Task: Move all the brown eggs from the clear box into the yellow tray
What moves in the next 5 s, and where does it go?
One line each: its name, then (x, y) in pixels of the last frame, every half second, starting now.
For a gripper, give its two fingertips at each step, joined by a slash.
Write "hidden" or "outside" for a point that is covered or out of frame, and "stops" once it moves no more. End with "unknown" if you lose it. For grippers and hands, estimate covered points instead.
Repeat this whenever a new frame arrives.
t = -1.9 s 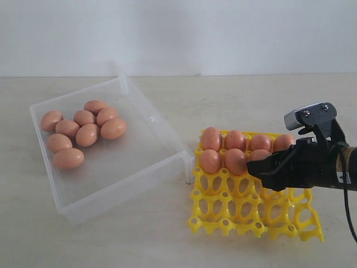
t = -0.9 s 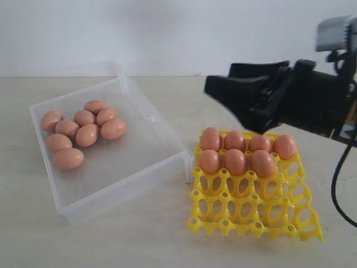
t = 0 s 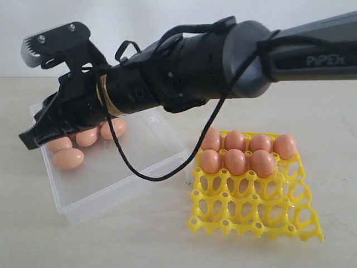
brown egg: (68, 159) (68, 159) (68, 159) (68, 159) (68, 159) (68, 159) (68, 159) (68, 159) (68, 156) (88, 158) (114, 165)
brown egg: (113, 129) (113, 129) (113, 129) (113, 129) (113, 129) hidden hidden hidden (115, 140) hidden hidden
robot's right gripper: (36, 122)/(43, 118) (60, 125)/(65, 121) (55, 135)/(56, 134) (121, 96)/(121, 96) (168, 158)/(168, 158) (77, 158)/(80, 149) (68, 161)/(73, 137) (76, 170)/(78, 147) (68, 166)/(70, 146) (59, 157)/(67, 138) (53, 158)/(67, 142)

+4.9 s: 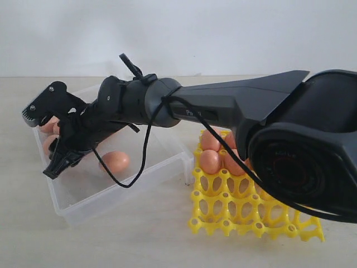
brown egg: (114, 162) (110, 177) (97, 193) (79, 201) (77, 200) stops
brown egg: hidden hidden (86, 84) (113, 75) (210, 114) (307, 153) (301, 155) (294, 157) (291, 158) stops
robot's right gripper: (54, 159)/(66, 142) (53, 127)/(72, 116) (97, 114)/(116, 103) (48, 64)/(79, 60) (261, 88)/(284, 91) (299, 160)/(323, 164) (279, 152)/(300, 152) (276, 158)/(301, 158) (286, 108)/(315, 109) (176, 135)/(176, 134) (113, 138)/(113, 138)

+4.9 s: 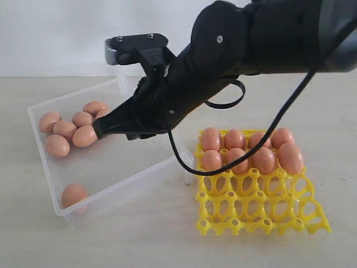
brown egg: (75, 198) (75, 198) (75, 198) (75, 198) (76, 197) (70, 178) (70, 131) (161, 116) (216, 136) (206, 174) (214, 181)
robot's right gripper: (128, 134)/(128, 134) (69, 153)/(80, 151) (69, 181)/(94, 175) (60, 195)/(86, 187) (62, 207)/(86, 199) (61, 193)/(83, 186) (34, 141)/(63, 132) (203, 113)/(226, 112) (214, 138)/(235, 132) (194, 190)/(210, 175) (205, 193)/(222, 179)

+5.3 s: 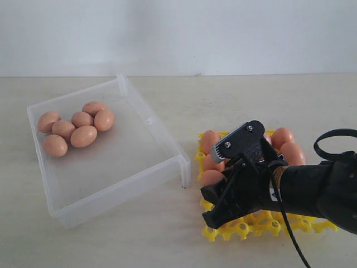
robot's right gripper: (205, 193)/(221, 179) (203, 198)/(224, 178) (203, 170)/(227, 150) (240, 171)/(240, 171) (233, 165)/(233, 165) (232, 182)/(232, 181) (319, 195)/(319, 195) (218, 195)/(218, 195) (224, 197)/(224, 197) (215, 161)/(215, 161) (107, 156)/(107, 156)

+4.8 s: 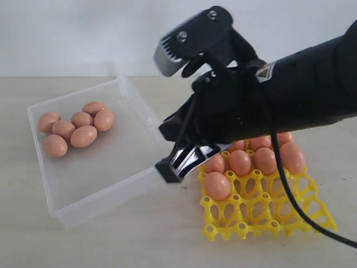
brown egg: (55, 146) hidden hidden (55, 146) (55, 146) (56, 146) (57, 151) (58, 158) (57, 162) (56, 165) (54, 168)
brown egg: (64, 130) hidden hidden (64, 130) (64, 130) (64, 130) hidden hidden hidden hidden (50, 134)
brown egg: (95, 109) hidden hidden hidden hidden hidden hidden hidden hidden hidden (88, 109)
robot's right gripper: (162, 131)/(162, 131) (40, 173)/(40, 173) (71, 163)/(71, 163) (31, 104)/(31, 104) (50, 96)/(50, 96) (51, 107)/(72, 103) (61, 143)/(80, 130) (58, 134)/(72, 116) (54, 132)/(70, 116) (57, 149)/(74, 133) (57, 160)/(72, 143)

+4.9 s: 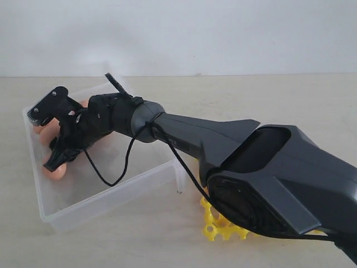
brown egg: hidden hidden (60, 123) hidden (190, 89) (286, 122) (292, 91) (290, 75) (258, 120) (242, 157) (242, 163)
robot's right gripper: (56, 155)/(72, 138) (57, 159)/(70, 145) (39, 131)/(58, 120) (30, 108)/(53, 98) (165, 98)/(190, 86) (267, 127)/(291, 125) (275, 156)/(294, 141) (306, 28)/(331, 34) (241, 142)/(247, 141) (231, 165)/(237, 154) (231, 174)/(237, 164)

